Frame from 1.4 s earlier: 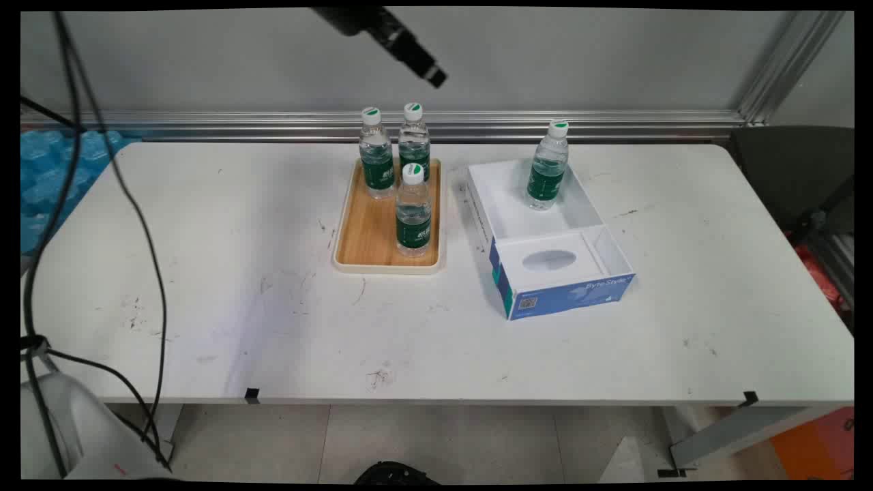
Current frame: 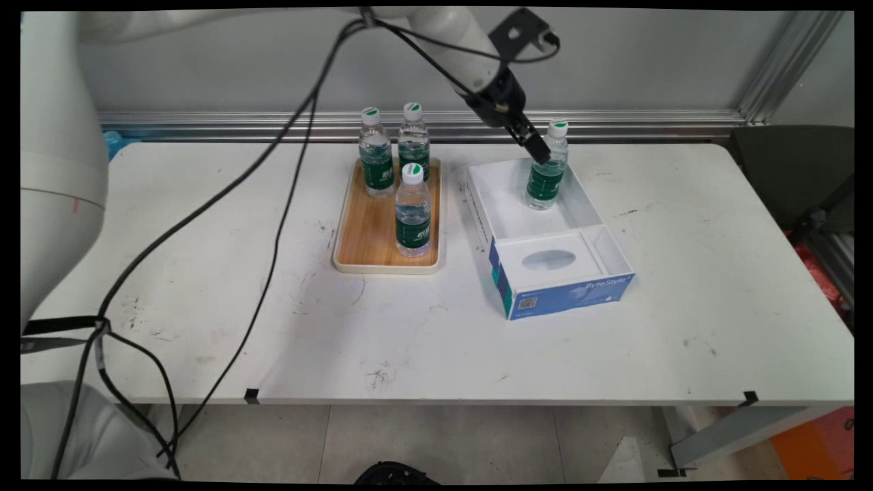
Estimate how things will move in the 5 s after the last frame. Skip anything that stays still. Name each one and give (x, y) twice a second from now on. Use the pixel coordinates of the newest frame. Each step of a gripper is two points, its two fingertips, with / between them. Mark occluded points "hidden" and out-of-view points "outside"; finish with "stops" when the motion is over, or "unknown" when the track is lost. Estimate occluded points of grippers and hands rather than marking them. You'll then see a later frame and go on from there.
water bottle with green label: (548, 166) (548, 166) (550, 166) (548, 159) (551, 123) (514, 87) (462, 65) (403, 76) (381, 109) (358, 142) (356, 166)
robot gripper: (544, 160)/(537, 139) (556, 169)/(548, 149) (567, 176)/(559, 160) (566, 168)/(558, 153) (566, 134)/(559, 120) (529, 96)/(524, 83) (476, 72)/(473, 59) (416, 80)/(414, 68) (394, 117)/(394, 103) (372, 153)/(373, 138) (368, 178)/(370, 163)

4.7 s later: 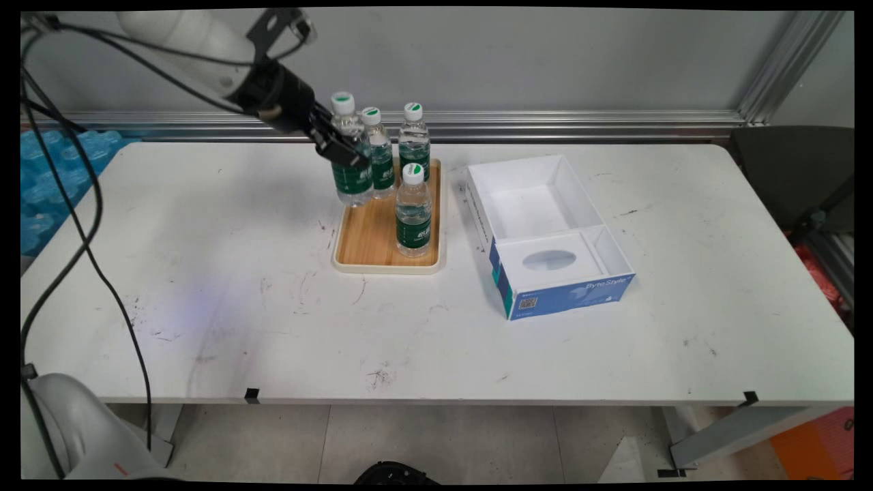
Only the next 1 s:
water bottle with green label: (351, 153) (359, 172) (366, 190)
robot gripper: (364, 165)/(366, 150) (370, 184)/(371, 169) (375, 200)/(377, 185)

